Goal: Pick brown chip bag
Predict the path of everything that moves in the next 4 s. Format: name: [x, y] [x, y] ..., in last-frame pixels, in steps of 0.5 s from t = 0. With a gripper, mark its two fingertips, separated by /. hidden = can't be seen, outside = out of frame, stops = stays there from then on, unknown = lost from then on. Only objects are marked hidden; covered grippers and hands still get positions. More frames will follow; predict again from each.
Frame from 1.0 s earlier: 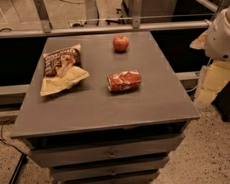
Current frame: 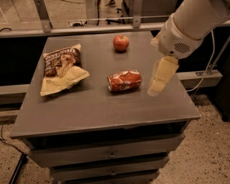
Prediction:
brown chip bag: [63, 70] [63, 70] [63, 70] [63, 70] [63, 70] [57, 68] [54, 65] [52, 62] [51, 59]
robot gripper with yellow fingers: [152, 93]/[152, 43] [128, 90]/[131, 43] [105, 86]/[111, 44] [84, 83]/[93, 45] [70, 82]/[81, 47] [62, 83]/[74, 50] [57, 77]/[68, 51] [55, 69]/[63, 52] [53, 61]/[57, 53]

